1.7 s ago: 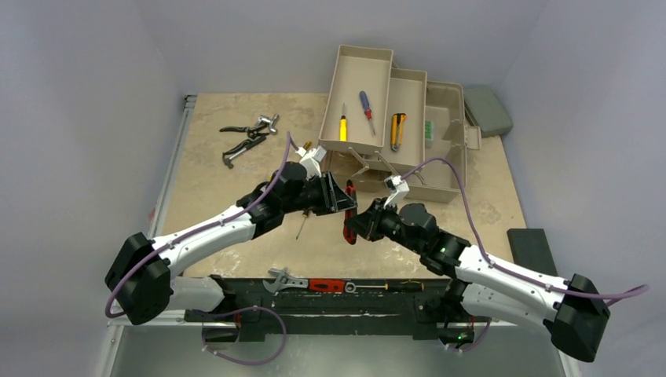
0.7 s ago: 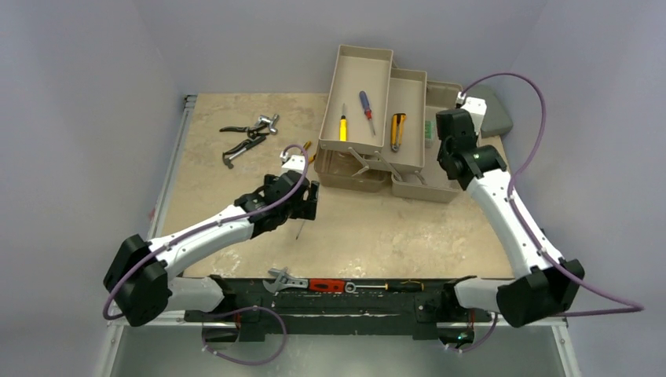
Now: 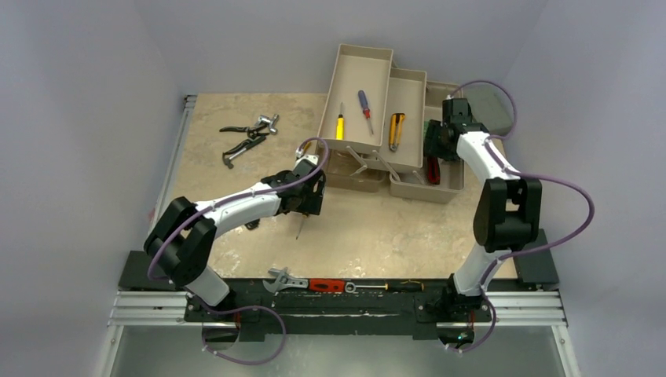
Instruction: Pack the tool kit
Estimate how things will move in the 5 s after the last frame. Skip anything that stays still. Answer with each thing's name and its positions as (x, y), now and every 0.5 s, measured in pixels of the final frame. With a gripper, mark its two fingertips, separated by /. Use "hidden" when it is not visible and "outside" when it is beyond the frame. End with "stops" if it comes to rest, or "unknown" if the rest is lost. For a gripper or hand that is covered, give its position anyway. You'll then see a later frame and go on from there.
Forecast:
black and yellow screwdriver: (305, 217) (305, 217) (305, 217) (301, 221) (301, 210) (309, 178) (333, 116) (344, 94) (346, 107) (344, 112) (342, 112)
robot's left gripper: (290, 203)/(313, 207) (294, 204)/(315, 208) (298, 209)/(311, 212) (306, 210)/(307, 210) (303, 209)/(304, 209) (310, 169)/(311, 169) (343, 97)/(344, 97) (343, 92)/(344, 92) (340, 92)/(360, 84) (286, 111)/(315, 110) (260, 176)/(287, 174)
robot's right gripper: (427, 153)/(443, 157) (430, 147)/(451, 152) (426, 173)/(447, 178) (426, 172)/(446, 176) (420, 181)/(438, 184) stops

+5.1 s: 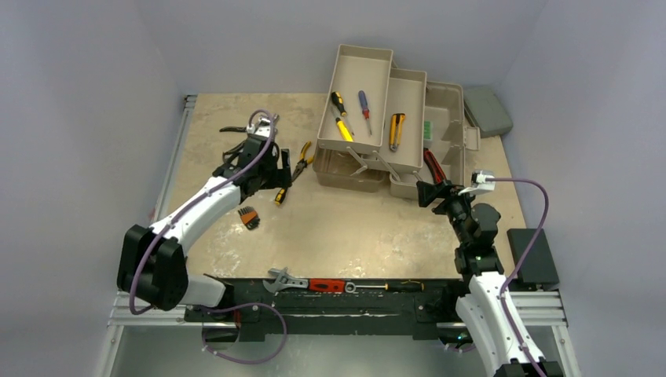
black and yellow screwdriver: (288, 184) (288, 184) (288, 173) (288, 159) (292, 139) (317, 94) (345, 75) (352, 82) (357, 104) (359, 110) (359, 110)
robot's left gripper: (262, 181)/(287, 179) (274, 199)/(288, 200) (278, 200)/(282, 199) (286, 187)/(290, 188) (286, 164)/(290, 164) (316, 120)/(320, 119) (346, 94)/(349, 92) (343, 100)/(357, 93) (293, 107)/(324, 104) (226, 158)/(255, 143) (231, 213)/(258, 198)

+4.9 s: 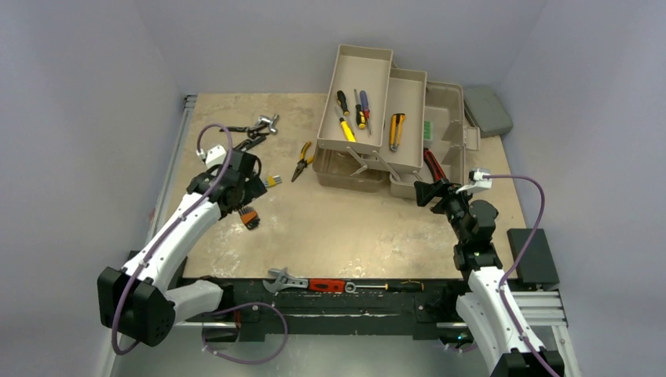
orange hex key set: (249, 218) (249, 218) (249, 218) (249, 218) (246, 221) (250, 224) (252, 226) (252, 226) (249, 227) (262, 225) (273, 197)
robot's left gripper: (228, 209)/(255, 193) (239, 222)/(266, 210) (238, 226)/(260, 214) (240, 228)/(258, 218) (250, 223)/(252, 222) (257, 223)/(257, 223) (238, 230)/(262, 215) (247, 242)/(270, 224) (256, 233)/(261, 227) (266, 229)/(266, 229) (278, 206)/(278, 206)

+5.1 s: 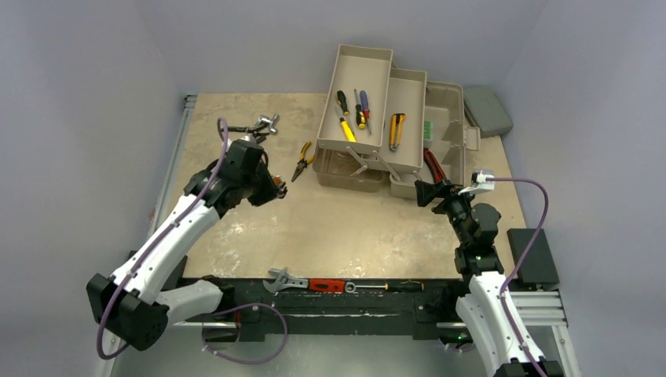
beige cantilever toolbox: (392, 127) (392, 127) (392, 127) (392, 127) (392, 127) (392, 127) (392, 127) (392, 127) (392, 127) (391, 130) (382, 143)
red and black utility knife: (435, 167) (435, 167) (435, 167) (435, 167) (435, 167) (435, 167) (435, 167) (435, 167) (435, 167) (434, 169) (429, 181)
black and yellow screwdriver: (347, 111) (347, 111) (347, 111) (346, 111) (346, 111) (346, 111) (346, 111) (346, 111) (346, 111) (343, 115) (333, 132)
black and yellow screwdriver: (359, 110) (359, 110) (359, 110) (358, 111) (355, 112) (354, 112) (354, 112) (354, 112) (354, 112) (352, 116) (342, 135)
orange hex key set: (276, 186) (327, 122) (353, 97) (361, 92) (354, 94) (353, 95) (353, 95) (353, 95) (353, 95) (350, 98) (338, 114)
yellow-handled screwdriver: (344, 125) (344, 125) (344, 125) (344, 125) (344, 125) (344, 125) (344, 125) (344, 125) (344, 125) (343, 129) (334, 150)
blue and red screwdriver: (365, 110) (365, 110) (365, 110) (365, 110) (365, 110) (365, 110) (365, 110) (365, 110) (365, 110) (363, 114) (354, 131)
yellow box cutter: (396, 131) (396, 131) (396, 131) (396, 131) (396, 131) (396, 131) (396, 131) (396, 131) (396, 131) (395, 134) (387, 149)
small green bit case: (428, 132) (428, 132) (428, 132) (428, 132) (428, 132) (428, 132) (428, 132) (428, 132) (428, 132) (426, 134) (418, 145)
robot's left gripper: (281, 194)/(281, 194) (330, 130)/(330, 130) (364, 103)/(364, 103) (365, 95)/(365, 95) (340, 90)/(365, 86) (294, 123)/(322, 122) (262, 175)/(291, 168) (270, 185)/(298, 178) (305, 177)/(326, 170) (317, 170)/(319, 169) (312, 193)/(313, 193)

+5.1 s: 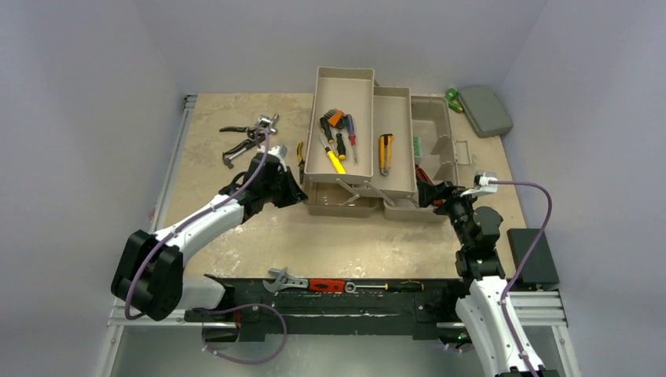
beige cantilever toolbox: (380, 147) (359, 161) (361, 159) (371, 155) (363, 161) (359, 162) (360, 160) (360, 158) (354, 153) (353, 148) (358, 145)
red and black utility knife: (428, 184) (409, 201) (412, 200) (422, 195) (414, 202) (411, 204) (408, 205) (406, 206) (401, 205) stops
black and yellow screwdriver: (330, 137) (308, 147) (311, 147) (322, 145) (312, 151) (308, 154) (319, 149) (331, 146) (339, 146) (348, 151) (357, 156)
black and yellow screwdriver: (339, 141) (316, 152) (321, 151) (335, 148) (327, 155) (324, 157) (334, 153) (346, 150) (354, 149) (363, 154) (370, 157)
orange hex key set: (335, 119) (315, 129) (318, 128) (327, 126) (317, 131) (313, 132) (324, 127) (336, 124) (344, 123) (353, 128) (360, 132)
yellow-handled screwdriver: (332, 156) (308, 168) (313, 167) (326, 165) (314, 172) (311, 175) (320, 170) (331, 167) (342, 167) (347, 170) (348, 172)
blue and red screwdriver: (352, 136) (330, 148) (334, 147) (346, 143) (339, 150) (331, 153) (342, 149) (354, 146) (363, 146) (371, 149) (378, 153)
yellow box cutter: (385, 153) (365, 168) (369, 166) (380, 162) (372, 169) (368, 172) (371, 170) (376, 168) hidden hidden hidden
small green bit case: (416, 148) (400, 162) (402, 160) (411, 156) (403, 162) (399, 164) (398, 165) hidden hidden hidden hidden
yellow-handled pliers: (303, 161) (289, 162) hidden (288, 162) (288, 162) (288, 162) hidden hidden hidden (288, 162) (288, 162)
robot's left gripper: (304, 198)/(304, 198) (276, 208)/(276, 208) (288, 205)/(288, 204) (292, 207)/(292, 207) (284, 210)/(284, 210) (278, 211)/(279, 211) (275, 199)/(275, 199) (277, 182)/(277, 182) (288, 168)/(288, 168) (322, 170)/(322, 170) (332, 176)/(332, 176)
robot's right gripper: (419, 180)/(441, 183) (423, 180)/(445, 185) (423, 184)/(445, 190) (430, 183)/(453, 193) (427, 184)/(447, 192) (434, 202)/(447, 210) (431, 212)/(432, 213) (427, 213)/(427, 213) (417, 212)/(417, 212) (409, 206)/(414, 208) (405, 202)/(421, 207)

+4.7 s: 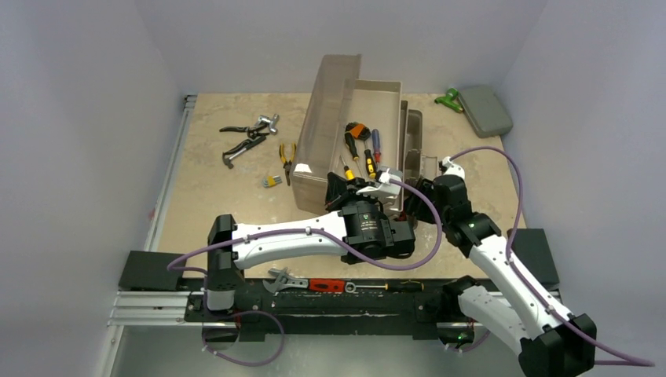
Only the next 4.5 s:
beige cantilever toolbox: (357, 146) (358, 143) (356, 142) (351, 143) (323, 149) (322, 149) (322, 149) (325, 149) (334, 148) (360, 156)
yellow-handled screwdriver: (348, 172) (348, 174) (340, 181) (316, 185) hidden hidden hidden hidden hidden (357, 191)
blue and red screwdriver: (377, 152) (379, 154) (369, 157) (340, 158) hidden hidden hidden hidden hidden hidden
robot's left gripper: (332, 175)/(333, 175) (338, 178)/(338, 178) (344, 187)/(345, 187) (374, 203)/(374, 203) (399, 230)/(399, 230) (277, 139)/(302, 142) (254, 141)/(272, 131) (275, 139)/(285, 129) (307, 135)/(317, 132) (379, 172)/(389, 175)
robot's right gripper: (405, 203)/(417, 207) (408, 204)/(423, 209) (416, 203)/(429, 208) (410, 213)/(421, 217) (414, 208)/(424, 213) (384, 177)/(405, 185) (352, 155)/(372, 165) (351, 156)/(362, 163) (370, 164)/(374, 167) (402, 197)/(407, 201)

